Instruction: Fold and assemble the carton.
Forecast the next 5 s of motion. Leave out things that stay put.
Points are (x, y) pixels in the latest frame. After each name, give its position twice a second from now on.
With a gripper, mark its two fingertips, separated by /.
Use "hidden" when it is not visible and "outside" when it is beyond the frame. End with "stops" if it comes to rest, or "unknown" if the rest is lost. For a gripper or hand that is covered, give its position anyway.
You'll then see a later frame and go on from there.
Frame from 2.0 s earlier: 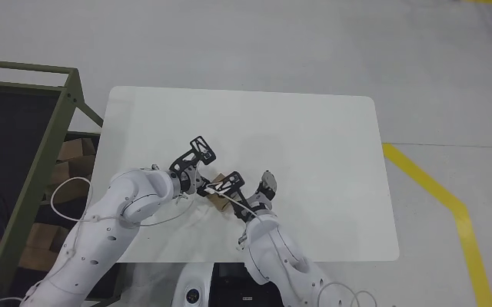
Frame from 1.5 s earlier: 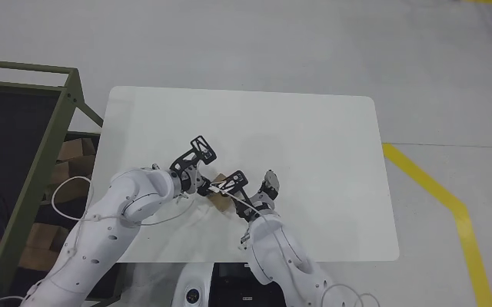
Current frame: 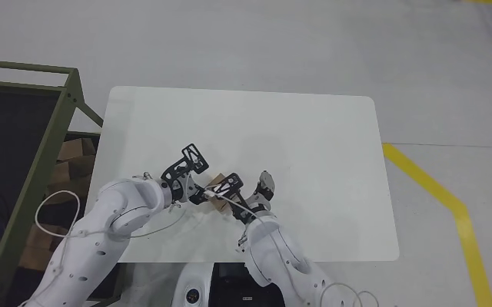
robot's left gripper: (195, 161)/(220, 198) (195, 160)/(220, 197) (195, 161)/(220, 197) (196, 161)/(221, 198) (196, 161)/(220, 198) (196, 161)/(220, 198) (196, 162)/(220, 198) (196, 161)/(221, 198) (193, 160)/(219, 196) (196, 157)/(223, 191) (196, 153)/(224, 183)
robot's right gripper: (227, 203)/(266, 176) (228, 203)/(267, 176) (227, 202)/(265, 176) (226, 202)/(265, 175) (226, 202)/(265, 175) (226, 202)/(265, 175) (228, 199)/(268, 173) (236, 195)/(278, 173) (233, 192)/(274, 171) (231, 190)/(272, 169) (229, 189)/(271, 169)

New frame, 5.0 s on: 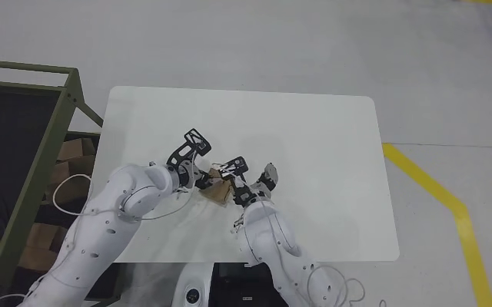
small brown cardboard carton: (217, 187) (214, 186) (213, 185) (214, 186) (214, 190) (214, 190) (214, 191) (208, 195) (203, 197) stops
robot's left gripper: (196, 153)/(224, 183) (196, 153)/(225, 183) (197, 154)/(224, 185) (193, 155)/(220, 187) (190, 159)/(217, 193) (192, 159)/(218, 192) (192, 158)/(218, 191) (191, 165)/(211, 203) (189, 163)/(211, 201) (180, 162)/(204, 197) (179, 162)/(204, 197)
robot's right gripper: (229, 189)/(271, 169) (223, 193)/(264, 171) (221, 192)/(262, 170) (227, 189)/(269, 169) (227, 189)/(270, 169) (221, 192)/(263, 169) (223, 193)/(263, 170) (223, 193)/(265, 170) (218, 198)/(258, 172) (211, 204)/(250, 175) (209, 207)/(247, 177)

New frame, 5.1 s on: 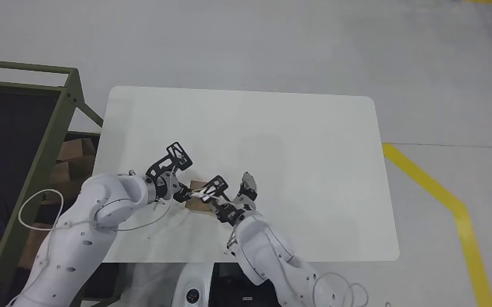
small brown cardboard carton: (202, 197) (202, 196) (201, 196) (201, 196) (203, 195) (208, 193) (208, 193) (210, 194) (212, 195) stops
robot's left gripper: (180, 162)/(204, 197) (180, 162)/(204, 197) (179, 161)/(204, 195) (158, 161)/(186, 186) (164, 162)/(193, 184) (171, 157)/(200, 180) (167, 160)/(194, 184) (173, 161)/(198, 188) (177, 161)/(201, 189) stops
robot's right gripper: (210, 208)/(247, 177) (207, 206)/(245, 176) (210, 206)/(247, 177) (215, 206)/(254, 176) (220, 207)/(259, 177) (220, 224)/(248, 184) (222, 225)/(250, 185) (214, 225)/(237, 185) (208, 222)/(230, 181) stops

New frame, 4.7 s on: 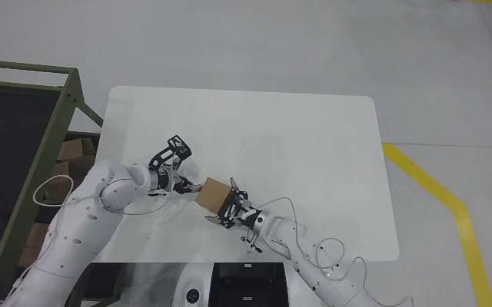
small brown cardboard carton: (214, 196) (216, 196) (218, 195) (218, 195) (218, 194) (217, 192) (215, 190) (217, 190) (228, 182) (261, 158) (274, 145)
robot's left gripper: (180, 163)/(204, 191) (180, 161)/(205, 188) (182, 158)/(207, 184) (185, 157)/(210, 185) (187, 157)/(211, 185) (187, 158)/(211, 187) (187, 159)/(211, 188) (183, 155)/(208, 182) (177, 146)/(202, 170) (175, 150)/(195, 180) (176, 151)/(195, 182)
robot's right gripper: (204, 220)/(228, 181) (212, 221)/(233, 179) (213, 220)/(232, 178) (213, 219)/(230, 177) (212, 215)/(232, 175) (211, 212)/(232, 175) (212, 205)/(226, 179) (213, 205)/(228, 179) (223, 198)/(243, 167) (255, 188)/(291, 147) (256, 172)/(297, 132)

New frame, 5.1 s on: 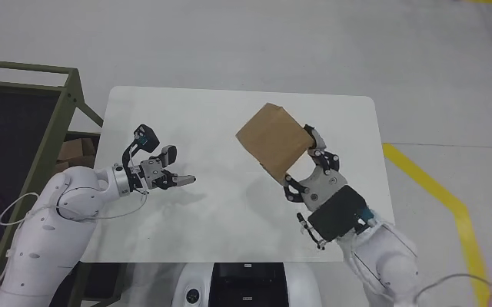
small brown cardboard carton: (275, 143) (328, 80) (349, 66) (370, 69) (377, 96) (331, 118) (286, 139) (280, 148) (278, 151) (273, 155) (272, 156)
robot's left gripper: (176, 151)/(195, 181) (176, 151)/(195, 181) (176, 151)/(195, 181) (176, 151)/(195, 181) (176, 151)/(195, 181) (163, 141)/(184, 163) stops
robot's right gripper: (261, 165)/(302, 128) (295, 107)/(367, 79) (337, 68)/(431, 36) (353, 136)/(394, 70) (364, 142)/(405, 72) (277, 136)/(326, 97) (266, 155)/(297, 134) (265, 157)/(294, 148) (265, 155)/(293, 151) (253, 160)/(291, 155) (269, 151)/(315, 143)

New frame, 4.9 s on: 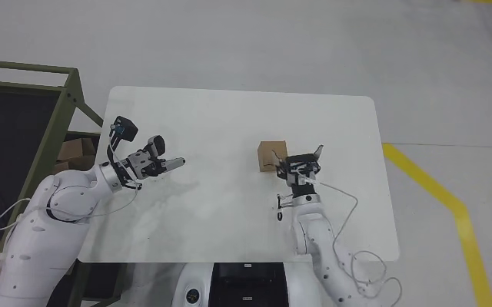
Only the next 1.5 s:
robot's right gripper: (268, 152)/(316, 145) (263, 155)/(307, 145) (260, 156)/(302, 147) (277, 145)/(322, 139)

